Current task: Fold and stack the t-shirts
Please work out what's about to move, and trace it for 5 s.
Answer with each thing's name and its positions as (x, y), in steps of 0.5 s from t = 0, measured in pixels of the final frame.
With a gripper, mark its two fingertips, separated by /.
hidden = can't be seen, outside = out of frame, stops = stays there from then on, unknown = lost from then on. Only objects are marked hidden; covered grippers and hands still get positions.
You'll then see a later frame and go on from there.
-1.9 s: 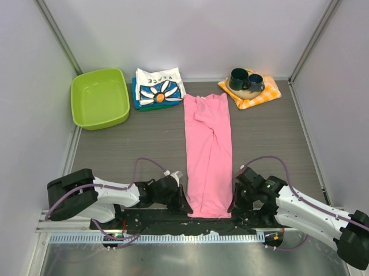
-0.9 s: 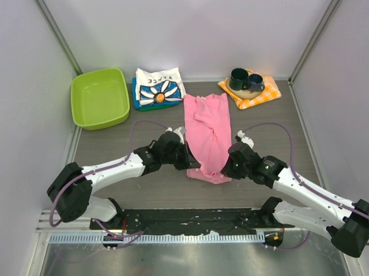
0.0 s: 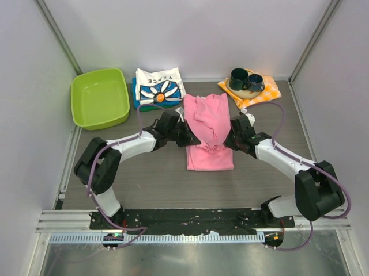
robot's left gripper: (200, 143)/(200, 143) (197, 138)/(198, 138) (182, 117)/(194, 107) (189, 142)/(201, 136) (201, 153)/(208, 147) (200, 159)/(206, 154) (199, 162)/(205, 156) (200, 162)/(205, 156) (200, 162)/(205, 156) (202, 155)/(208, 149) (178, 174)/(193, 169)
robot's right gripper: (226, 143)/(226, 143) (228, 136)/(228, 136) (221, 116)/(236, 124) (215, 131)/(233, 135) (218, 139)/(235, 143) (207, 143)/(222, 147) (197, 141)/(211, 148) (194, 135)/(207, 142) (196, 117)/(209, 124) (219, 107)/(238, 113) (233, 151)/(251, 156)

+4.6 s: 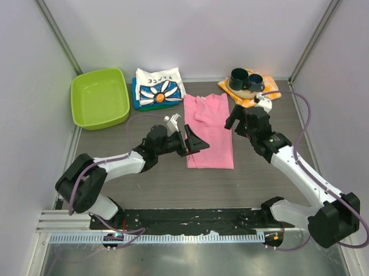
pink t-shirt: (208, 132) (208, 132) (208, 132) (208, 132) (208, 132) (207, 133) (207, 133) (205, 138) (200, 149) (194, 151) (189, 144)
robot's left gripper: (199, 150)/(208, 145) (179, 175)/(194, 171) (185, 168)/(200, 163) (188, 162)/(198, 158) (192, 161)/(192, 161) (190, 162)/(190, 162) (189, 162)/(189, 162) (188, 164)/(188, 164) (185, 185)/(185, 185) (179, 190)/(180, 190) (175, 161)/(176, 160)
robot's right gripper: (227, 121)/(246, 127) (233, 152)/(250, 158) (231, 156)/(247, 162) (230, 157)/(246, 162) (228, 161)/(243, 166) (226, 164)/(237, 169) (224, 164)/(231, 167) (225, 167)/(226, 167) (225, 183)/(225, 183) (225, 179)/(225, 179) (214, 153)/(214, 153)

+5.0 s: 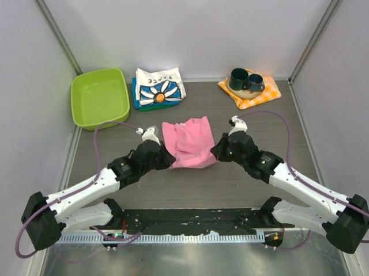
pink t-shirt: (189, 143) (191, 140) (190, 135) (186, 133) (184, 132) (185, 133) (186, 136) (193, 143) (199, 147) stops
robot's left gripper: (173, 158)/(174, 158) (171, 140)/(172, 140) (169, 128)/(170, 128) (153, 130)/(165, 119) (164, 116)/(177, 107) (178, 130)/(188, 121) (180, 134)/(188, 127) (183, 146)/(190, 140) (175, 139)/(188, 134) (156, 169)/(173, 163) (156, 169)/(171, 162)
robot's right gripper: (212, 150)/(213, 150) (210, 126)/(210, 126) (202, 112)/(202, 112) (188, 108)/(202, 112) (193, 97)/(209, 101) (178, 114)/(190, 119) (180, 121)/(193, 126) (195, 131)/(210, 135) (195, 140)/(214, 139) (194, 167)/(212, 156) (188, 175)/(205, 166)

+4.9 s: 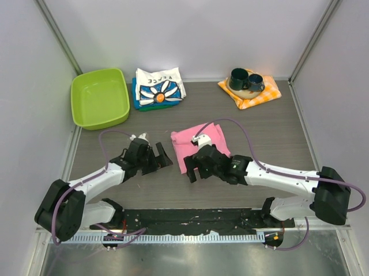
robot's left gripper: (156, 169)/(172, 162) (156, 168)/(171, 160) (158, 168)/(172, 161) (157, 165)/(170, 157) (156, 164)/(168, 155) (156, 165)/(168, 155) (162, 161)/(173, 152) (172, 159)/(181, 149) (178, 155)/(185, 145) (183, 151)/(188, 141) (187, 148)/(192, 137)
robot's right gripper: (188, 172)/(206, 164) (201, 166)/(214, 169) (206, 169)/(217, 178) (199, 163)/(208, 174) (191, 158)/(196, 168) (192, 160)/(194, 164) (194, 162)/(194, 162) (193, 157)/(193, 157) stops

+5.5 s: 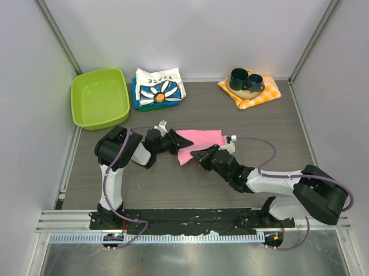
pink t-shirt: (199, 145) (201, 129) (202, 114) (192, 89) (177, 81) (154, 72) (151, 65) (177, 62) (170, 69) (163, 79) (157, 84)
robot's left gripper: (191, 145)/(193, 143) (196, 140)/(197, 139) (201, 103)/(202, 103) (191, 80)/(192, 79) (169, 74)/(170, 73) (147, 55)/(147, 54) (150, 60)/(151, 60) (177, 49)/(178, 48) (168, 59)/(168, 58) (160, 73)/(160, 73) (141, 82)/(145, 71)
robot's right gripper: (192, 153)/(192, 153) (191, 150)/(199, 157) (207, 160)/(217, 167) (207, 167)/(218, 173) (204, 170)/(216, 176) (197, 172)/(209, 177) (195, 172)/(207, 177) (195, 173)/(207, 178) (195, 173)/(207, 178) (192, 173)/(204, 178) (190, 175)/(203, 179)

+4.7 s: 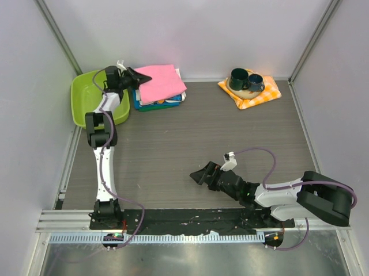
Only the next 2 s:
green plastic tub: (100, 98) (100, 98) (101, 99) (104, 105) (105, 108)
robot's left gripper: (151, 79)/(151, 78) (141, 80)/(145, 69) (128, 84)/(136, 71) (123, 123)/(136, 109) (131, 137)/(150, 129)
robot's right gripper: (191, 175)/(203, 179) (189, 176)/(202, 180) (188, 170)/(204, 172) (202, 157)/(222, 160) (208, 144)/(230, 146)

